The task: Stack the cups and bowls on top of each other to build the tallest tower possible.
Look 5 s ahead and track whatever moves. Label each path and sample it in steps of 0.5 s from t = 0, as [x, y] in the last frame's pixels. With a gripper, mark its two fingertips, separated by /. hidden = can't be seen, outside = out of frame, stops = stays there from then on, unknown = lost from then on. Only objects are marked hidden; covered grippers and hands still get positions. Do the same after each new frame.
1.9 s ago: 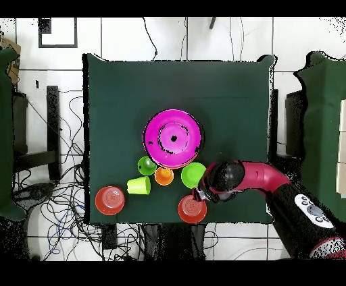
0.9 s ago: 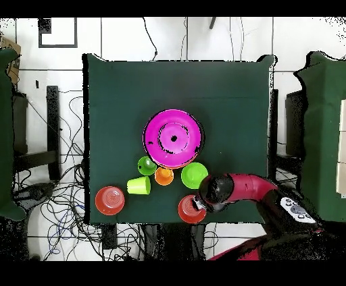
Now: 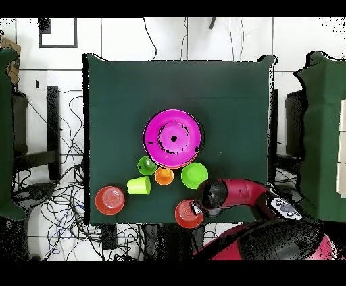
red bowl: [189, 214] [191, 213] [194, 213] [204, 213] [203, 204] [198, 178] [193, 158] [187, 148] [176, 145] [174, 147] [176, 146]
gripper: [198, 208]/[198, 208] [200, 209]/[200, 209] [204, 210]/[204, 210] [214, 212]/[214, 212] [218, 210]/[218, 210] [214, 181]/[214, 181] [209, 157]/[209, 157] [204, 147]/[204, 147] [192, 144]/[192, 144] stops

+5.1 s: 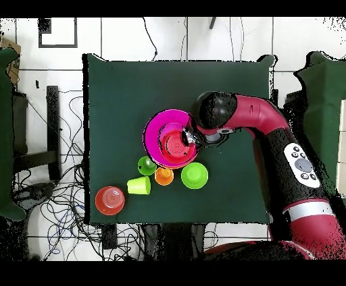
red bowl: [177, 146] [175, 140] [170, 136] [171, 134] [174, 132] [175, 132] [175, 132] hidden hidden [175, 132] [175, 132]
gripper: [191, 144]/[191, 144] [190, 139]/[190, 139] [184, 134]/[184, 134] [184, 135]/[187, 134] [185, 138]/[196, 135] [183, 138]/[194, 136] [170, 148]/[182, 146] [152, 158]/[165, 156] [129, 153]/[141, 151] [120, 158]/[131, 157] [124, 165]/[135, 164]

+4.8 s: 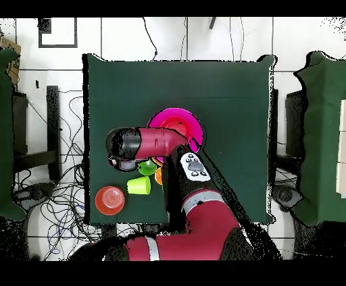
gripper: [121, 162]/[132, 161] [125, 170]/[136, 169] [117, 178]/[128, 177] [113, 178]/[124, 177] [106, 182]/[117, 181] [116, 177]/[127, 176] [129, 165]/[139, 165] [127, 165]/[138, 165] [120, 177]/[131, 176] [119, 191]/[130, 189] [117, 202]/[127, 199]

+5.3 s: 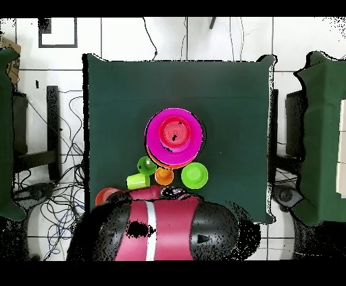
red bowl: [110, 202] [112, 205] hidden hidden [108, 206] [101, 191] [103, 181] [130, 177] [156, 169] [173, 164] [173, 164]
gripper: [115, 210]/[125, 207] [116, 212]/[125, 211] [122, 213]/[124, 213] [122, 213]/[124, 212] [121, 208]/[121, 208] [117, 192]/[117, 192] [120, 186]/[120, 186] [155, 181]/[155, 181] [189, 166]/[189, 166] [191, 166]/[191, 166] [187, 167]/[187, 167]

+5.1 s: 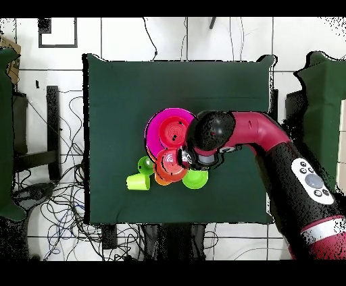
red bowl: [172, 165] [172, 156] [169, 144] [166, 136] [165, 131] [171, 133] [176, 131] [177, 130] [177, 133] stops
gripper: [187, 166]/[187, 166] [188, 159]/[188, 159] [185, 143]/[185, 143] [180, 133]/[180, 133] [182, 133]/[182, 133] [188, 135]/[188, 135] [194, 133]/[194, 133] [194, 133]/[194, 133] [188, 133]/[200, 133] stops

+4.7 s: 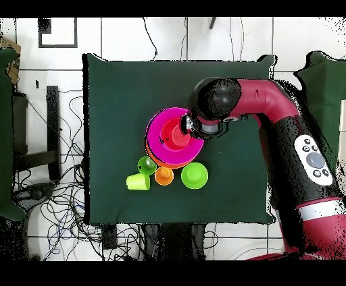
red bowl: [177, 132] [176, 132] [172, 132] [169, 133] stops
red bowl: [177, 134] [176, 134] [171, 134] [168, 134] stops
gripper: [187, 133]/[199, 133] [187, 133]/[198, 133] [177, 131]/[189, 131] [173, 129]/[184, 129] [175, 130]/[185, 130] [178, 132]/[190, 131] [181, 136]/[193, 135] [199, 136]/[211, 137] [217, 142]/[229, 143] [212, 141]/[224, 142] [215, 142]/[228, 143]

